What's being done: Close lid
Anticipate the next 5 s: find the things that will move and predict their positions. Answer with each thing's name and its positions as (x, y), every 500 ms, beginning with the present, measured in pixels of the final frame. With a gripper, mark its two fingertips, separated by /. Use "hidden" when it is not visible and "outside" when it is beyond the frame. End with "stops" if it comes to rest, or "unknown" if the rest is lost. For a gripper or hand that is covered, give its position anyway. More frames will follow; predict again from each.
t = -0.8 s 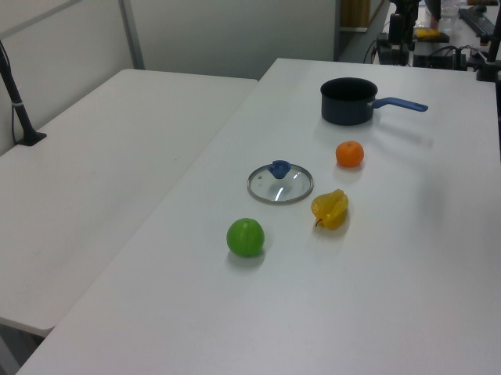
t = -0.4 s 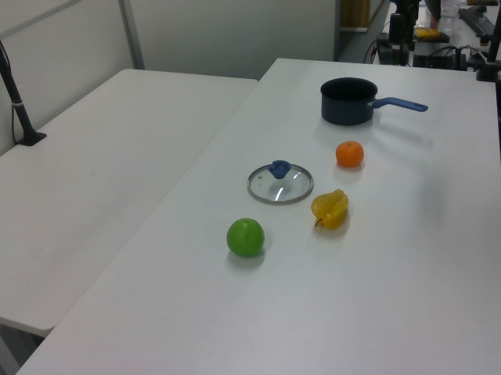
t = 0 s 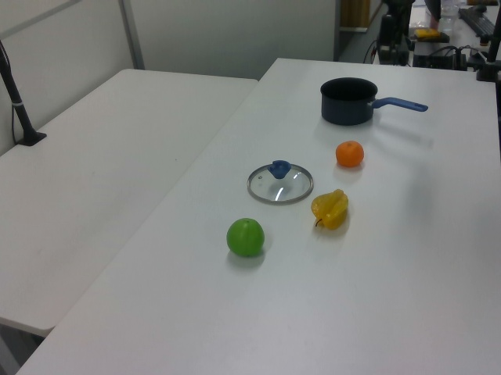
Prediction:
glass lid with blue knob: (280, 182) (280, 182) (280, 182) (280, 182) (280, 182) (280, 182) (286, 162) (306, 116) (336, 85) (342, 80) (345, 83)
gripper: (397, 44)/(386, 59) (343, 80)/(328, 94) (305, 137)/(287, 152) (295, 159)/(277, 175) (289, 160)/(270, 176) (285, 163)/(271, 175) (286, 154)/(272, 165) (310, 99)/(295, 110) (341, 68)/(327, 77) (348, 64)/(334, 71) (353, 68)/(338, 75)

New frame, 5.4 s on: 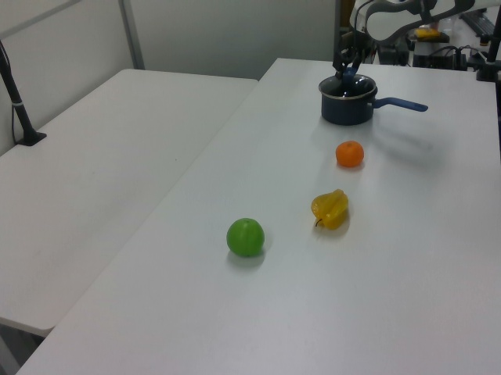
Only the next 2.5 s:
gripper: (354, 70)/(339, 77) (355, 71)/(340, 78) (357, 72)/(342, 79) (361, 69)/(340, 79) (352, 58)/(331, 67) (352, 45)/(333, 58)

